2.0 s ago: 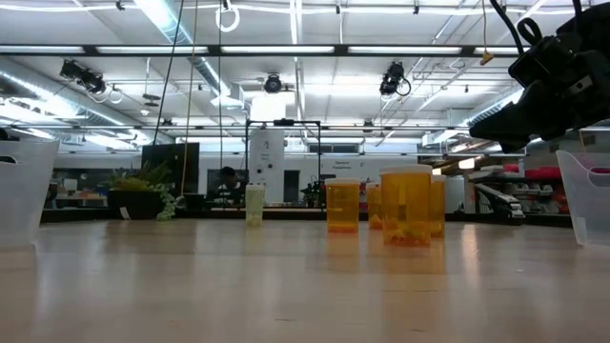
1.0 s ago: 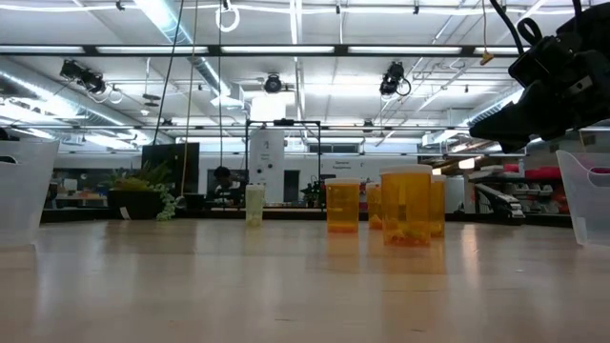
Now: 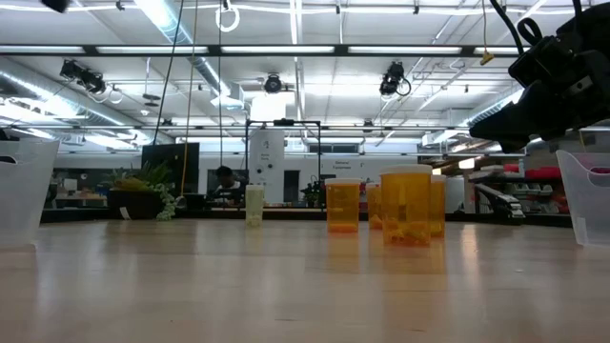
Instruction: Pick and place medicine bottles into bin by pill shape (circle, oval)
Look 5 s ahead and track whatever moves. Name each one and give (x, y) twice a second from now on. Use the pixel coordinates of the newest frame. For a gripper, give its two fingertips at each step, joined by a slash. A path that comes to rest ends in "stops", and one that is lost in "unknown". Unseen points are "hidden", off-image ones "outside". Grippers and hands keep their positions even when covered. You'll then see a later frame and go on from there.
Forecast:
clear pale yellow pill bottle: (254, 205) (254, 205) (254, 205) (254, 205) (254, 205) (256, 205) (258, 205) (259, 205) (256, 200) (251, 187) (246, 173)
robot's left gripper: outside (65, 138)/(49, 132) (180, 152)/(173, 146) (224, 174)/(217, 173) (226, 204)/(224, 205) (240, 205)/(244, 202) (259, 200)/(264, 198) (265, 197)/(269, 197) (263, 198)/(265, 198) (258, 179)/(260, 178) (259, 167)/(261, 162)

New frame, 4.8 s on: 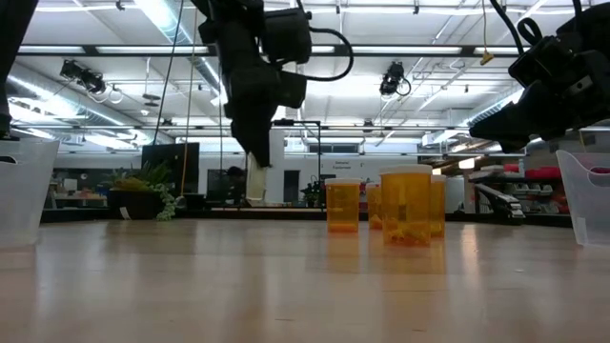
clear pale yellow pill bottle: (256, 175) (231, 171) (152, 161) (72, 152) (10, 107) hidden hidden hidden hidden hidden hidden
robot's left gripper: (264, 169)/(266, 165) (242, 165)/(244, 159) (187, 160)/(186, 152) (100, 149)/(89, 137) (34, 110)/(13, 91) (1, 53)/outside outside outside outside outside outside

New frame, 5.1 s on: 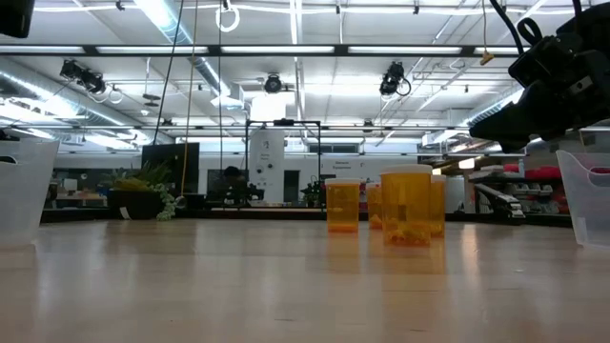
robot's left gripper: outside outside (152, 112)/(145, 108) (230, 111)/(223, 110) (248, 148)/(247, 148) (250, 130)/(250, 130) (226, 99)/(226, 99) (205, 104)/(205, 104) (186, 110)/(186, 110) (169, 107)/(169, 107) (156, 112)/(155, 112)
robot's right gripper: (474, 129)/(469, 133) (474, 129)/(469, 133) (474, 129)/(469, 133) (474, 129)/(469, 133) (474, 129)/(469, 133) (475, 137)/(470, 141) (477, 144)/(472, 148) (478, 149)/(473, 153) (479, 151)/(474, 155) stops

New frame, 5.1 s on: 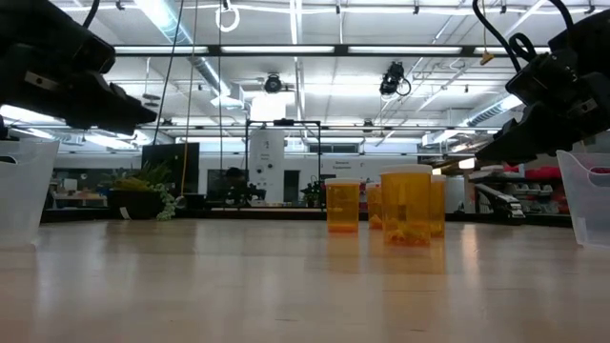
robot's right gripper: (480, 154)/(475, 157) (480, 154)/(475, 157) (480, 154)/(475, 157) (480, 154)/(475, 157) (467, 115)/(462, 120) (455, 85)/(452, 94) (435, 119)/(435, 126) (401, 124)/(404, 128) (382, 139)/(388, 143) (373, 155)/(384, 160) (364, 165)/(378, 168)

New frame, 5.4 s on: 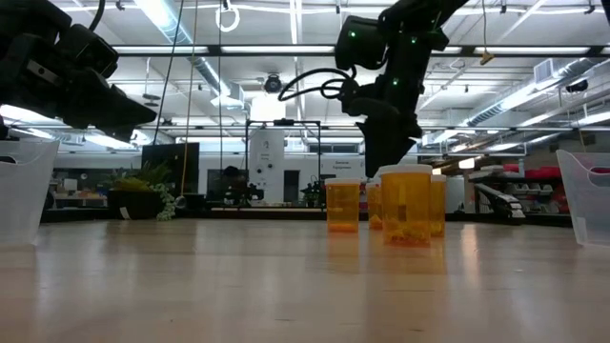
amber pill bottle with white cap: (382, 206) (382, 206) (382, 206) (385, 203) (388, 199) (398, 171) (412, 126) (440, 91) (518, 91) (597, 91) (604, 108)
robot's right gripper: (369, 175)/(382, 178) (367, 181)/(381, 182) (372, 189)/(385, 190) (373, 195)/(384, 195) (378, 194)/(385, 194) (383, 166)/(390, 169) (390, 98)/(396, 113) (430, 62)/(427, 89) (510, 56)/(503, 85) (597, 68)/(598, 90) outside

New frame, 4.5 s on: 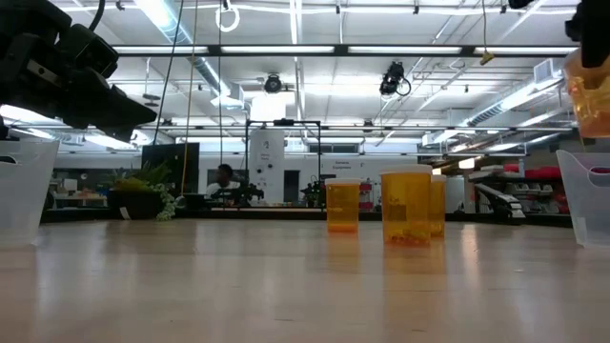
amber pill bottle with white cap: (597, 91) (604, 108) (608, 122) hidden hidden hidden hidden hidden hidden hidden hidden
robot's right gripper: (597, 68)/(598, 90) outside outside outside outside outside outside outside outside (504, 99)/(534, 118) (422, 123)/(446, 136)

